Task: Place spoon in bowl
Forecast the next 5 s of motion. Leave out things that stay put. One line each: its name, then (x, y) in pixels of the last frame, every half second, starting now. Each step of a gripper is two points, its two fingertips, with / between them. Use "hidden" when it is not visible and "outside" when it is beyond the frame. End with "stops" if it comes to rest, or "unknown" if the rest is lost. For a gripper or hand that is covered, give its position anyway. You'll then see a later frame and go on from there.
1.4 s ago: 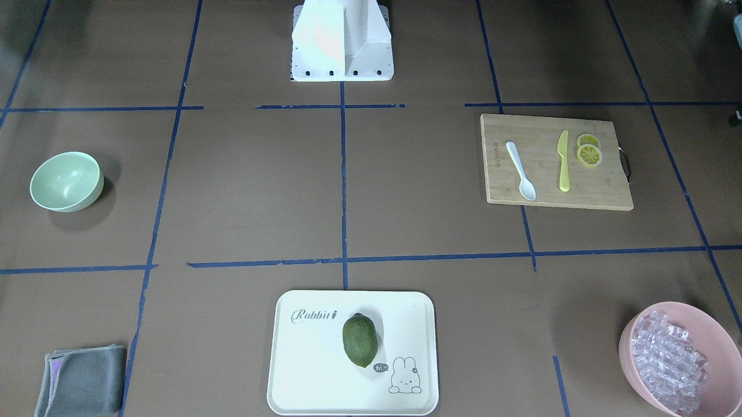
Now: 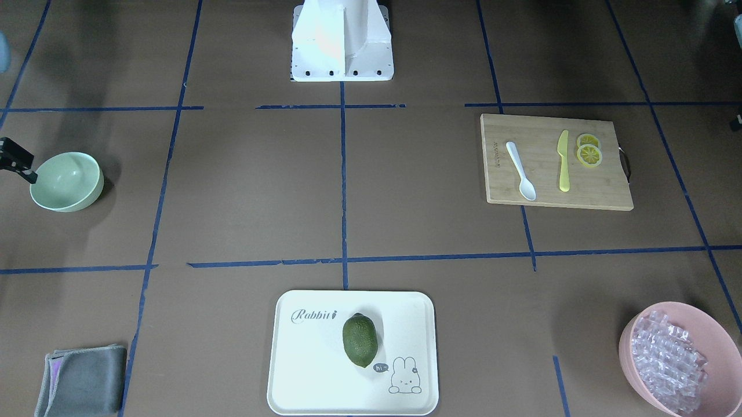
light green bowl: (66, 182) (76, 180) (85, 178) (114, 179) (222, 192) (292, 185) (338, 177) (346, 175) stops
robot's left gripper: outside/(735, 128) outside/(734, 127) outside/(734, 126) outside/(733, 126) outside/(731, 125) outside/(729, 125) outside/(729, 125) outside/(729, 127) outside/(735, 145) outside/(724, 152) (707, 173)/(668, 166)
robot's right gripper: (32, 181)/outside (55, 186)/(14, 193) (44, 187)/(36, 188) (80, 183)/(79, 183) (203, 190)/(202, 190) (301, 171)/(299, 171) (320, 167)/(319, 166) (330, 167)/(307, 163) (265, 173)/(219, 170) (99, 183)/(43, 193) outside

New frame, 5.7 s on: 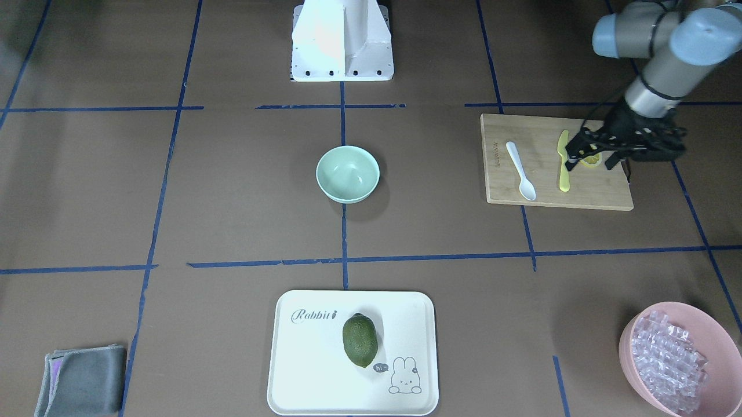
white plastic spoon: (522, 171) (522, 171) (522, 171) (522, 172) (523, 172) (499, 172) (451, 170) (404, 168) (368, 165) (353, 166) (351, 168)
robot's left gripper: (561, 166)/(526, 169) (538, 164)/(506, 168) (534, 167)/(509, 171) (527, 168)/(511, 171) (522, 169)/(515, 170) (520, 166)/(513, 167) (487, 154)/(480, 156) (407, 156)/(398, 157) (369, 156)/(362, 153) (360, 161)/(352, 158) (371, 161)/(340, 149)

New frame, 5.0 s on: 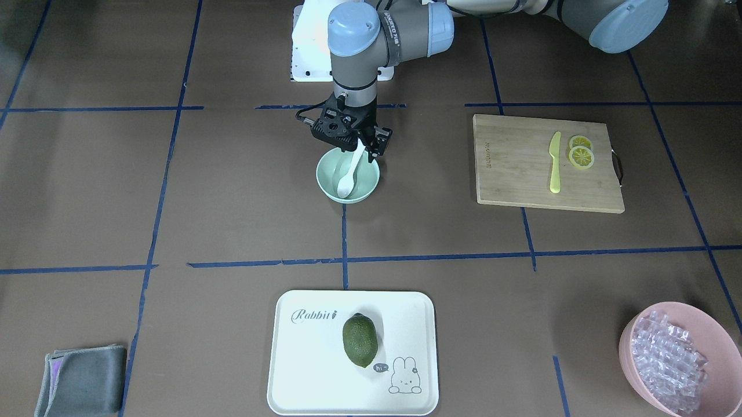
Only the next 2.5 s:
robot's left gripper: (373, 161)/(340, 147) (431, 153)/(391, 140) (557, 153)/(511, 147) (716, 161)/(666, 152) outside outside

